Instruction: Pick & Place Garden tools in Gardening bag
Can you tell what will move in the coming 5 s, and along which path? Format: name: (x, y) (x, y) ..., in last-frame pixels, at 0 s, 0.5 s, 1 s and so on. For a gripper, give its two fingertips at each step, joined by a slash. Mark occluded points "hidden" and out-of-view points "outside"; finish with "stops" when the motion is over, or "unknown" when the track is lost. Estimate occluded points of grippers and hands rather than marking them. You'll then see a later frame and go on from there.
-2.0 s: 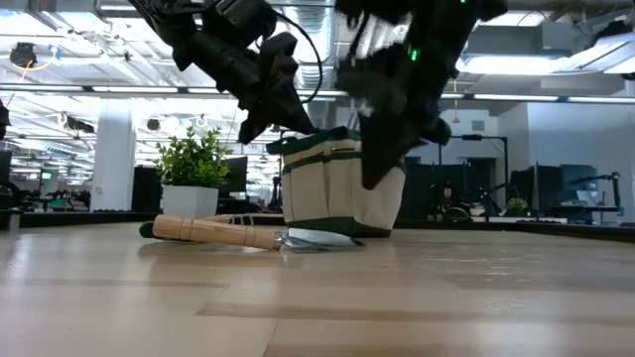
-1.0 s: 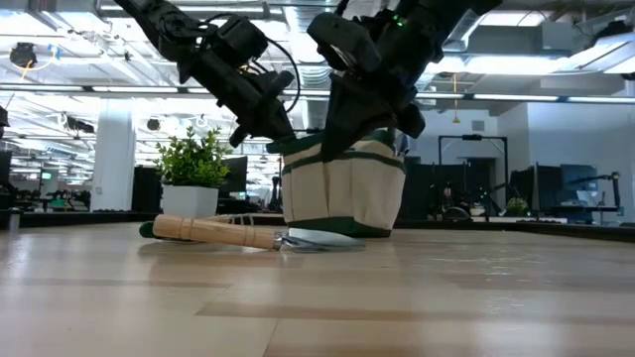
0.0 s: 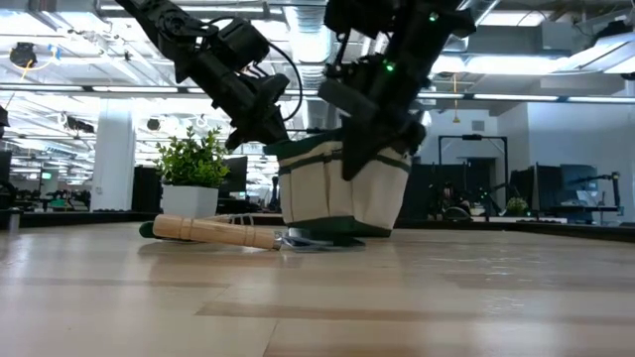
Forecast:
beige and green canvas bag: (341, 184) (336, 184) (322, 185) (321, 184) (319, 183) (317, 181) stops
robot's left gripper: (291, 152)/(291, 152) (299, 147)/(299, 147) (302, 143)/(302, 143) (299, 147)/(299, 147) (297, 147)/(297, 147) (278, 157)/(278, 157) (290, 146)/(290, 146) (303, 113)/(303, 113) (282, 111)/(282, 111) (296, 135)/(296, 135) (299, 174)/(299, 174)
robot's right gripper: (344, 176)/(344, 176) (372, 206)/(372, 206) (373, 208)/(373, 208) (375, 206)/(375, 206) (344, 150)/(344, 150) (329, 198)/(329, 198) (346, 204)/(346, 204) (371, 164)/(371, 164) (385, 98)/(385, 98) (404, 66)/(404, 66) (412, 56)/(412, 56)

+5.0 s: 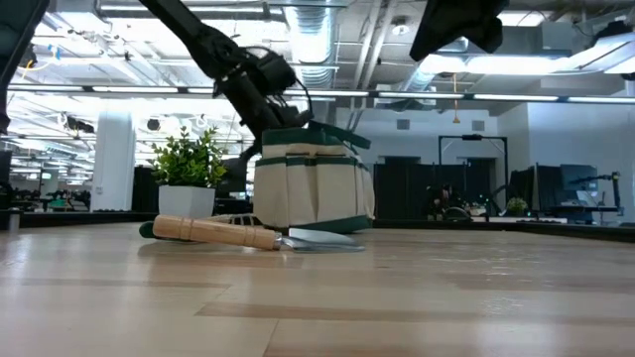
beige and green canvas bag: (314, 179) (319, 179) (333, 179) (349, 179) (364, 178) (367, 178) (370, 178) (369, 178) (369, 178) (414, 172) (435, 171)
robot's left gripper: (299, 174)/(299, 174) (301, 194)/(301, 194) (323, 185)/(323, 185) (338, 178)/(338, 178) (355, 169)/(355, 169) (364, 174)/(364, 174) (364, 161)/(364, 161) (334, 151)/(334, 151) (337, 205)/(337, 205) (386, 218)/(386, 218) (404, 201)/(404, 201)
robot's right gripper: (412, 56)/(412, 56) (416, 60)/(416, 60) (422, 64)/(422, 64) (423, 59)/(423, 59) stops

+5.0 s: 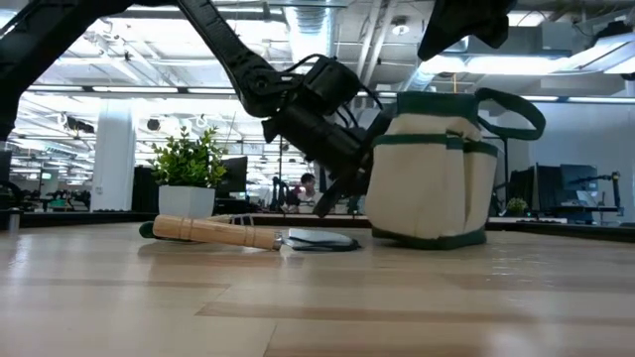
beige and green canvas bag: (435, 171) (434, 171) (434, 171) (434, 171) (434, 171) (434, 171) (434, 171) (434, 171) (430, 171) (454, 171) (462, 173)
robot's left gripper: (404, 201)/(404, 201) (379, 168)/(379, 168) (325, 75)/(325, 75) (255, 59)/(255, 59) (219, 76)/(219, 76) (225, 106)/(225, 106) (228, 112)/(228, 112) stops
robot's right gripper: (419, 56)/(419, 56) (419, 55)/(419, 55) (415, 54)/(415, 54) (441, 19)/(441, 19) outside (430, 21)/(430, 21) (384, 45)/(384, 45) (307, 112)/(307, 112) (351, 184)/(351, 184) (423, 178)/(423, 178) (480, 198)/(480, 198)

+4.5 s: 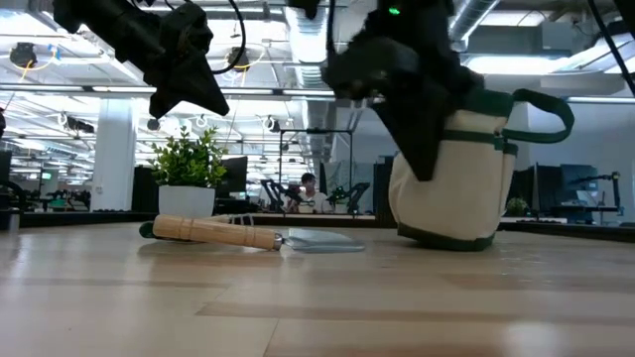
beige and green canvas bag: (454, 171) (462, 173) (470, 176) (478, 178) (481, 182) (483, 186) (469, 188) (444, 188) (438, 186) stops
robot's left gripper: (228, 111)/(228, 111) (228, 111)/(228, 111) (228, 111)/(228, 111) (227, 110)/(227, 110) (229, 109)/(229, 109) (230, 110)/(230, 110) (231, 113)/(231, 113) (231, 114)/(231, 114) (231, 114)/(231, 114) (230, 111)/(230, 111) (273, 82)/(273, 82)
robot's right gripper: (423, 178)/(423, 178) (480, 198)/(480, 198) (472, 179)/(472, 179) (482, 162)/(482, 162) (521, 209)/(521, 209) (563, 207)/(563, 207) (555, 210)/(555, 210) (495, 215)/(495, 215) (522, 143)/(522, 143) (466, 77)/(466, 77) (448, 89)/(448, 89)

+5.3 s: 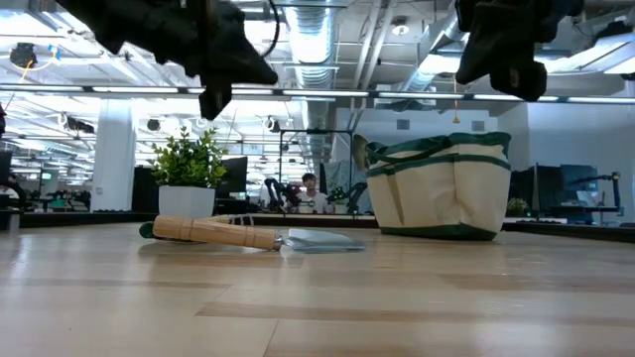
wooden-handled trowel: (258, 236) (258, 236) (258, 236) (258, 236) (258, 236) (258, 236) (259, 236) (260, 236) (269, 194) (282, 123) (294, 64)
robot's left gripper: (276, 80)/(276, 80) (263, 25)/(263, 25) outside (234, 53)/(234, 53) (226, 134)/(222, 119) (223, 180)/(221, 166) (212, 221)/(209, 214) (201, 247)/(197, 243) (200, 246)/(199, 244) (212, 197)/(211, 193) (263, 73)/(266, 66)
robot's right gripper: (456, 79)/(456, 79) (431, 34)/(431, 34) outside outside outside (414, 1)/(414, 1) (416, 5)/(416, 5) (418, 17)/(418, 17) (418, 17)/(418, 17) (418, 17)/(418, 17) (418, 8)/(418, 8)

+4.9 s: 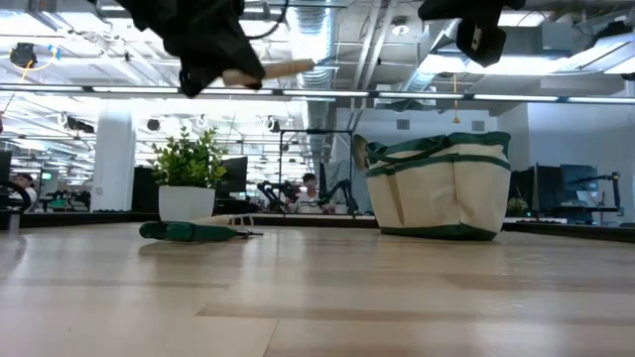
wooden-handled trowel: (293, 66) (299, 55) (304, 44) (306, 42) (306, 42) (307, 44) (307, 43) (309, 49) (363, 56) (421, 55) (425, 75)
robot's left gripper: (260, 85)/(262, 79) (281, 64)/(285, 59) (288, 59)/(292, 54) (288, 59)/(292, 54) (288, 59)/(292, 53) (288, 59)/(292, 54) (289, 60)/(296, 49) (286, 62)/(301, 38) (277, 27)/outside (278, 18)/(284, 2) (280, 21)/(284, 13)
robot's right gripper: (419, 14)/(419, 14) (398, 9)/(398, 9) (369, 22)/(372, 34) (331, 7)/(338, 43) (321, 24)/(325, 46) (323, 34)/(323, 35) (322, 32)/(322, 32) (322, 34)/(322, 34) (364, 37)/(364, 37) (423, 27)/(423, 27) (418, 51)/(418, 51)

